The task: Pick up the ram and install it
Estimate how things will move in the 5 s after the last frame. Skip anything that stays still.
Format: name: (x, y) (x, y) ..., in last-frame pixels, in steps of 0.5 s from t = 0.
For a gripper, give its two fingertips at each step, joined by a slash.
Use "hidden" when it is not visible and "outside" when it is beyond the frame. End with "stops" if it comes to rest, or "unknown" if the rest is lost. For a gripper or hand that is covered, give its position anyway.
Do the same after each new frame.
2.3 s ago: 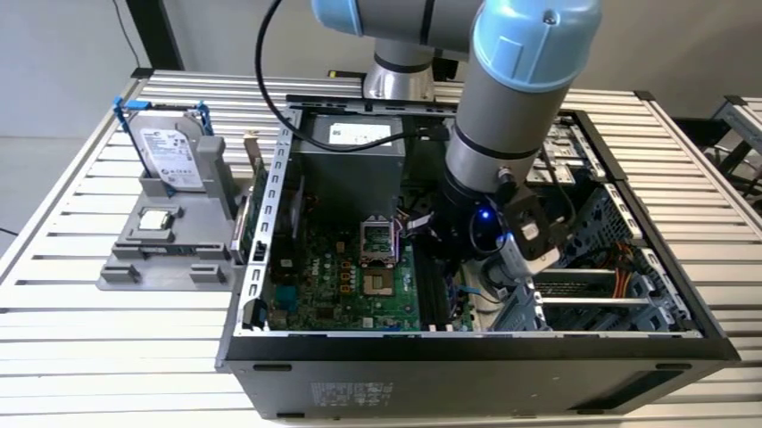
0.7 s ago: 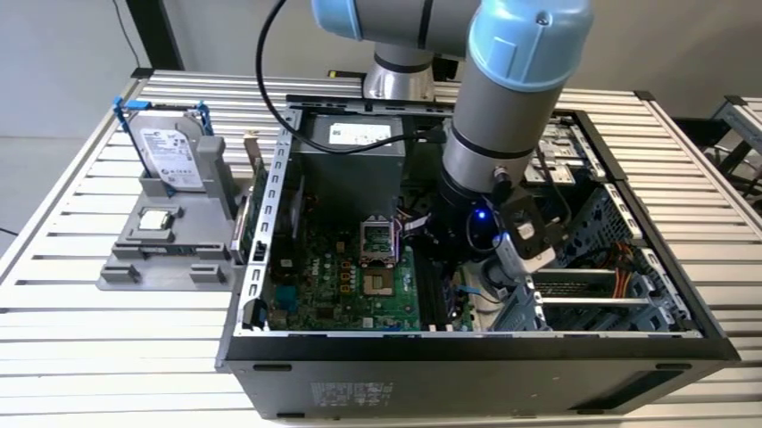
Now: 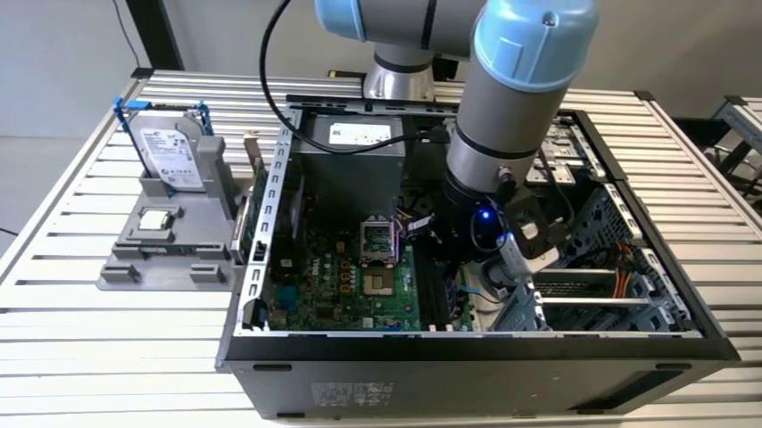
gripper: (447, 274)/(447, 274) (447, 274)/(447, 274) (445, 274)/(445, 274) (445, 275)/(445, 275) (445, 276)/(445, 276) (444, 276)/(444, 276) (444, 278)/(444, 278) (443, 279)/(443, 279) (477, 273)/(412, 272) (481, 265)/(414, 263) (483, 261)/(415, 259)

